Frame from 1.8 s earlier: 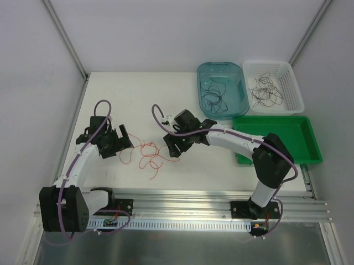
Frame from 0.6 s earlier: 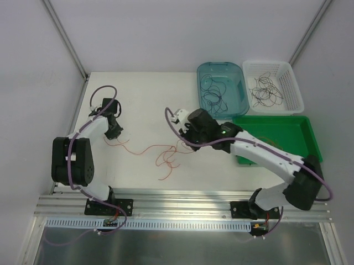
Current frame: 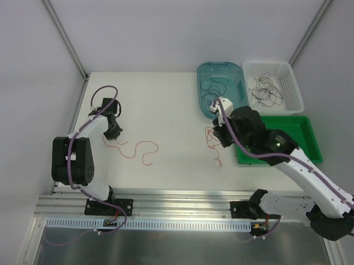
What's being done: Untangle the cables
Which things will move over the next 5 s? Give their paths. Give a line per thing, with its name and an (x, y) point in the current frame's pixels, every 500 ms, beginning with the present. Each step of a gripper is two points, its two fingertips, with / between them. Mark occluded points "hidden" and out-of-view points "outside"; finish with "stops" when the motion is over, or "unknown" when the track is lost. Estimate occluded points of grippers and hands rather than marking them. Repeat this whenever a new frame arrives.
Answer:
short orange cable: (133, 150) (139, 151) stops
long orange cable: (213, 144) (211, 163) (211, 166) (211, 166) (208, 164) (221, 128) (245, 124) (262, 141) (265, 141) stops
robot's left gripper: (115, 138)/(115, 138) (125, 141)/(136, 138) (130, 144)/(146, 142) (130, 145)/(146, 142) (131, 145)/(147, 143) (131, 145)/(147, 143) (131, 145)/(147, 143) (131, 145)/(147, 143) (123, 141)/(141, 139) (132, 151)/(148, 150) (143, 154)/(152, 155)
robot's right gripper: (215, 132)/(215, 132) (207, 149)/(218, 144) (207, 158)/(214, 155) (205, 152)/(210, 152) (206, 151)/(206, 151) (219, 93)/(219, 93) (256, 106)/(256, 106) (270, 124)/(279, 129) (215, 126)/(232, 127) (188, 145)/(203, 140) (186, 151)/(201, 146)

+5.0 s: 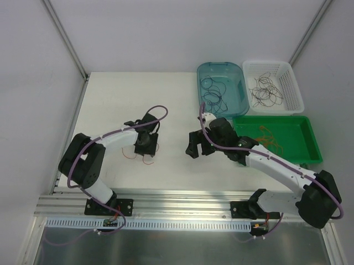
short orange cable: (141, 152) (152, 150) (161, 148) (165, 145) (165, 141) (163, 145) (216, 126) (254, 135) (279, 143) (282, 148) (283, 148)
robot's left gripper: (144, 154)/(152, 155) (155, 153)/(156, 154) (169, 148)/(169, 148) (170, 145)/(171, 145) (169, 141)/(169, 141) (157, 143)/(158, 143) (137, 152)/(153, 152) (115, 149)/(136, 146) (115, 150)/(136, 148) (114, 148)/(135, 147) (104, 146)/(125, 142)
robot's right gripper: (186, 152)/(201, 146) (193, 155)/(207, 149) (186, 155)/(198, 148) (171, 154)/(180, 146) (158, 155)/(166, 150) (168, 150)/(168, 150) (214, 111)/(214, 111) (281, 94)/(281, 94) (281, 123)/(281, 123) (271, 133)/(278, 139) (282, 124)/(299, 139)

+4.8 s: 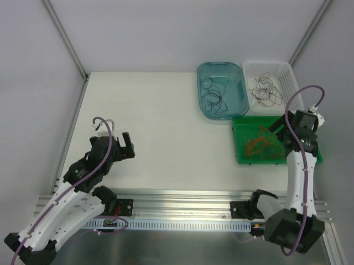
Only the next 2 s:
robot's left gripper: (111, 147)/(132, 145) (92, 148)/(112, 142) (90, 150)/(111, 145) stops
robot's right gripper: (275, 129)/(290, 143) (288, 131)/(309, 145) (282, 163)/(307, 169) (276, 163)/(301, 169) (276, 164)/(301, 170)

